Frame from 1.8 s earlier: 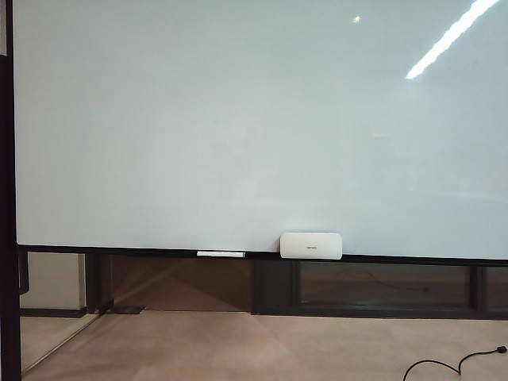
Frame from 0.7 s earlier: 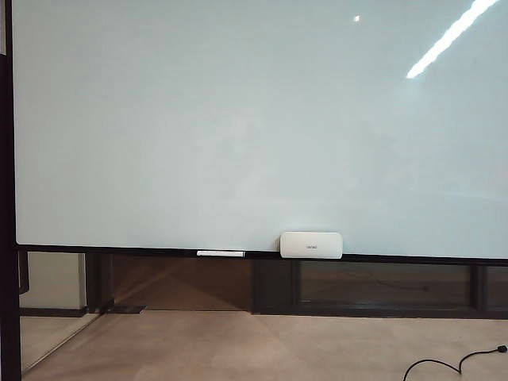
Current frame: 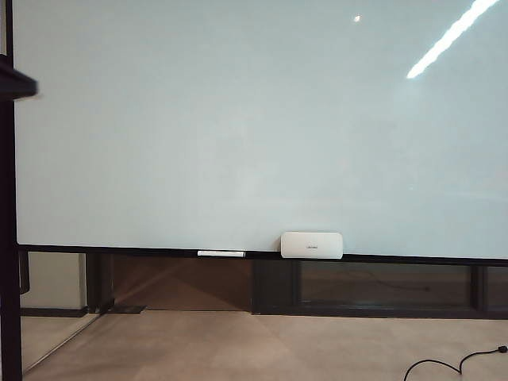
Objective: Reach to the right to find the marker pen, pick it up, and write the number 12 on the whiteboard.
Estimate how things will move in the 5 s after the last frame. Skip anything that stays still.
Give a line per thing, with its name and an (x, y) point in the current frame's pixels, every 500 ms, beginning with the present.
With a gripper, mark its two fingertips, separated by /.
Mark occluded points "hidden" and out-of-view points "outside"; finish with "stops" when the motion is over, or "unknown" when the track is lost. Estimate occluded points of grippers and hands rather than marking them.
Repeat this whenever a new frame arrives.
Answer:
robot's left gripper: (43, 86)/(43, 86) (147, 59)/(147, 59) (156, 65)/(156, 65) (157, 101)/(157, 101) (159, 109)/(159, 109) (169, 129)/(169, 129) (163, 126)/(163, 126) (163, 136)/(163, 136) (169, 147)/(169, 147) (177, 147)/(177, 147) (176, 146)/(176, 146)

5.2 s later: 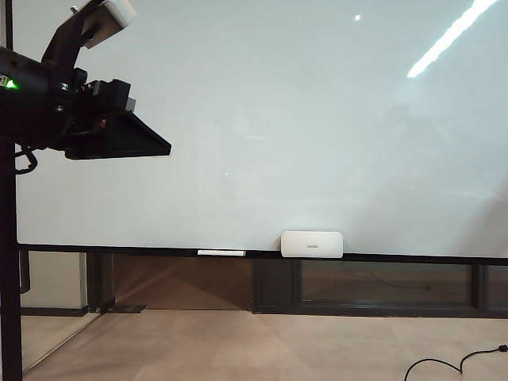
robot's left gripper: (176, 146)/(176, 146) (175, 147)/(175, 147) (175, 147)/(175, 147) (175, 148)/(175, 148) (174, 147)/(174, 147) (175, 142)/(175, 142) (174, 148)/(174, 148) (174, 148)/(174, 148) (174, 148)/(174, 148) (186, 144)/(186, 144) (111, 51)/(111, 51)

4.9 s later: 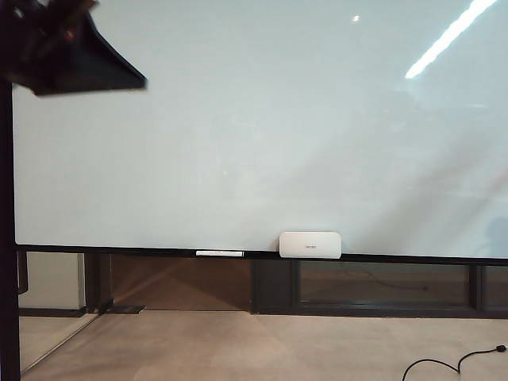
black and white marker pen: hidden (346, 60) (327, 46) (296, 34) (287, 29) (288, 23) (287, 16) (286, 26) (289, 34) (289, 42) (288, 59)
robot's left gripper: (152, 83)/(152, 83) (66, 16)/(66, 16) outside outside outside outside outside outside outside stops
robot's right gripper: outside (382, 65)/(389, 67) (325, 40)/(331, 42) (303, 27)/(310, 29) (283, 26)/(290, 28) (288, 18)/(294, 20) (287, 14)/(294, 16) (287, 25)/(293, 27) (291, 37)/(297, 39) (292, 38)/(298, 40) (290, 59)/(296, 60)

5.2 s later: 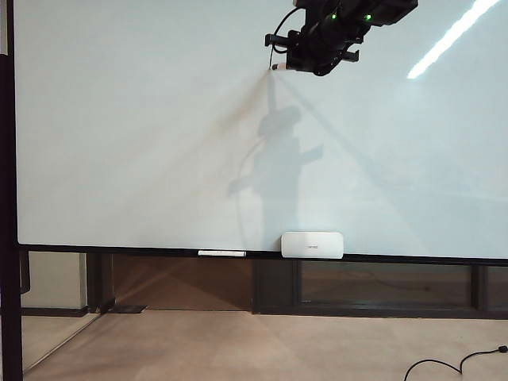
black and white marker pen: (287, 66) (285, 84) (284, 97) (285, 53) (295, 22) (304, 22) (310, 27) (306, 33) (303, 40) (305, 38) (317, 36)
robot's right gripper: (290, 67)/(296, 69) (288, 85)/(294, 86) (287, 100)/(293, 101) (275, 38)/(281, 39) (291, 24)/(298, 24) (305, 23)/(312, 23) (308, 22)/(315, 22) (305, 36)/(312, 36) (303, 40)/(310, 40) (306, 40)/(313, 41) (320, 37)/(327, 37)

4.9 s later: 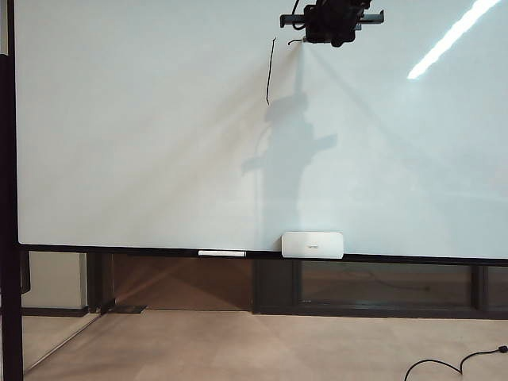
black and white marker pen: (314, 36) (327, 33) (326, 49) (325, 57) (324, 65) (318, 70) (306, 77) (304, 88) (313, 97) (329, 85) (353, 13)
robot's right gripper: (316, 42)/(323, 41) (328, 37)/(335, 37) (327, 56)/(334, 56) (326, 62)/(333, 62) (325, 73)/(332, 73) (318, 71)/(325, 71) (304, 80)/(310, 81) (303, 86)/(310, 86) (303, 106)/(310, 106) (330, 99)/(337, 98) (348, 20)/(356, 20)

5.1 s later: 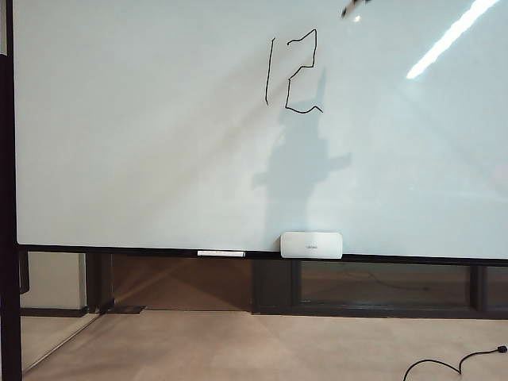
black and white marker pen: (357, 0) hidden hidden hidden hidden hidden hidden (505, 1) (505, 53) (504, 78) (502, 118)

